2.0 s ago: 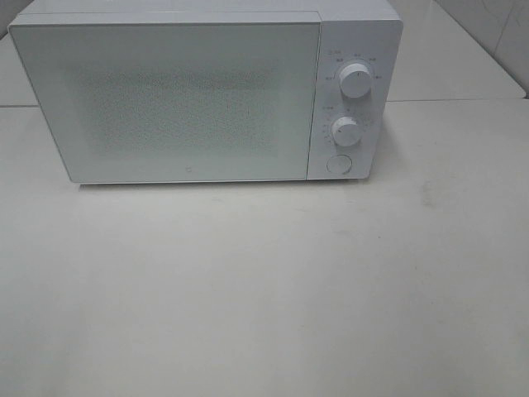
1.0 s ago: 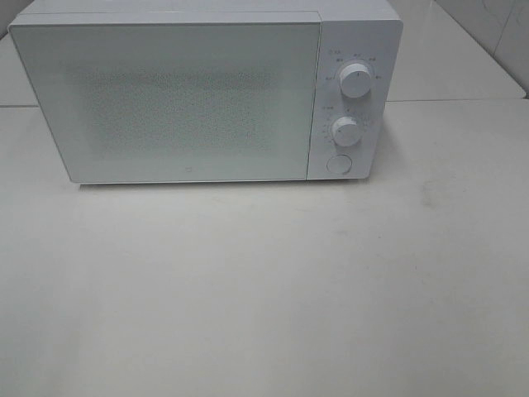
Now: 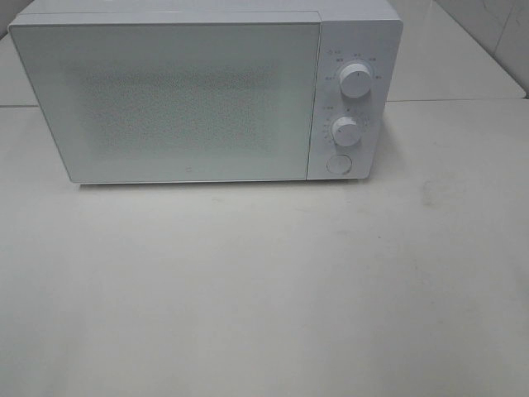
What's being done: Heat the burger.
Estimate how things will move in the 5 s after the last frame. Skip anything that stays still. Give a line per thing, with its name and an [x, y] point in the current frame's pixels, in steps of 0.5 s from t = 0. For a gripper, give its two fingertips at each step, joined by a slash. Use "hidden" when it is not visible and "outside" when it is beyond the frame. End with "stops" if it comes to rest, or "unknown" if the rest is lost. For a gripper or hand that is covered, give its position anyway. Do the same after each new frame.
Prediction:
black robot gripper: outside outside [491, 139]/[498, 139] [455, 153]/[461, 153] [419, 166]/[425, 166] [386, 176]/[392, 176] [359, 179]/[365, 179] [345, 173]/[351, 175] [355, 163]/[359, 168] [365, 169]/[366, 176] [362, 176]/[362, 182]

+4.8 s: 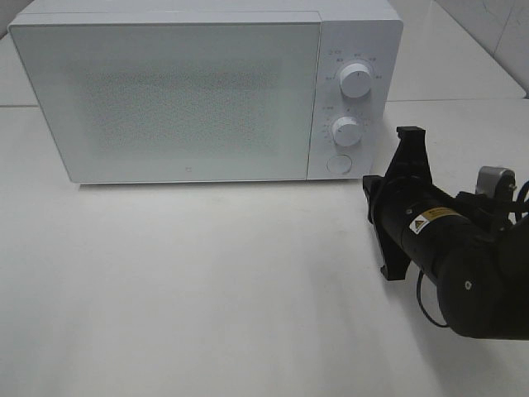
white microwave door: [172, 100] [172, 100] [172, 100] [172, 100] [172, 100] [172, 100] [172, 100] [172, 112] [150, 149] [132, 170] [129, 174]
black robot gripper: [366, 178]/[366, 184] [355, 173]/[355, 179] [343, 169]/[343, 174] [344, 162]/[344, 168] [345, 161]/[345, 166] [341, 161]/[341, 167] [336, 160]/[336, 166] [334, 159]/[334, 165] [334, 159]/[334, 165] [335, 162]/[335, 168] [336, 167]/[336, 172]

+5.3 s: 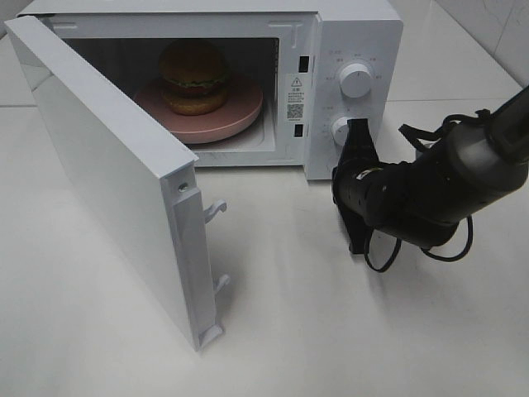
black robot gripper: [336, 170]/[336, 175] [330, 191]/[332, 196] [323, 219]/[328, 223] [342, 222]/[347, 226] [361, 216]/[366, 220] [358, 225]/[363, 232] [354, 229]/[360, 241] [337, 198]/[344, 227] [319, 167]/[327, 214] [279, 124]/[291, 180] [246, 114]/[257, 166]

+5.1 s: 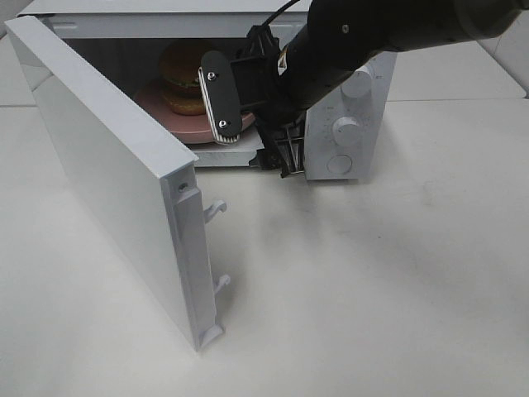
pink plate: [198, 107] [198, 107] [198, 107] [198, 107] [203, 104] [208, 103] [204, 107] [203, 112] [202, 118] [203, 127] [218, 146]
burger: [194, 77] [194, 77] [194, 77] [194, 77] [206, 74] [220, 71] [214, 75] [209, 79] [204, 84] [203, 92] [215, 106]
black robot gripper: [240, 112]/[250, 163] [226, 110]/[233, 159] [216, 106]/[221, 152] [211, 110]/[214, 146] [209, 119]/[211, 137] [209, 122]/[210, 132] [210, 126]/[212, 136] [216, 132]/[218, 142] [222, 137]/[224, 148] [231, 149]/[234, 159] [255, 170]/[258, 181]

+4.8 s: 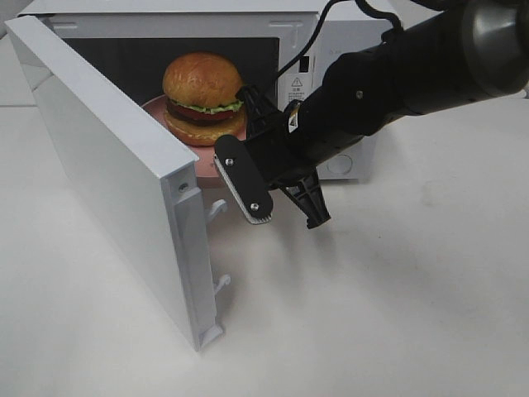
pink plate: [207, 137] [234, 158] [255, 165] [287, 180] [344, 203] [422, 208] [499, 207] [527, 206] hidden hidden hidden
burger: [204, 99] [231, 116] [255, 117] [287, 127] [338, 143] [412, 145] [490, 145] [527, 146] hidden hidden hidden
black robot gripper: [239, 160]/[242, 170] [279, 185]/[282, 196] [302, 204]/[306, 215] [337, 229]/[344, 241] [395, 259]/[406, 276] [470, 270]/[482, 290] outside outside outside [527, 277]/[527, 291] [527, 289]/[527, 303]

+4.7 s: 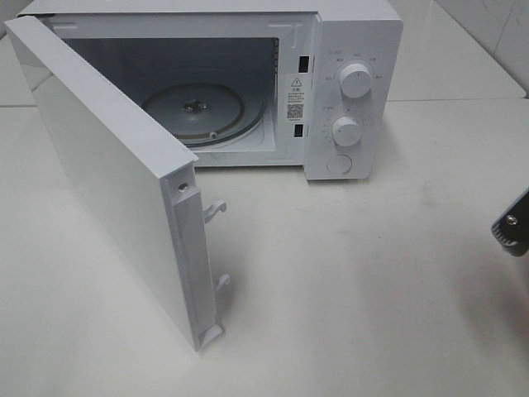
black robot gripper: [527, 277]/[527, 291] [527, 297]/[527, 311] [526, 317]/[527, 330] [514, 314]/[504, 342] [510, 292]/[504, 327] [527, 294]/[527, 332] outside outside outside outside outside

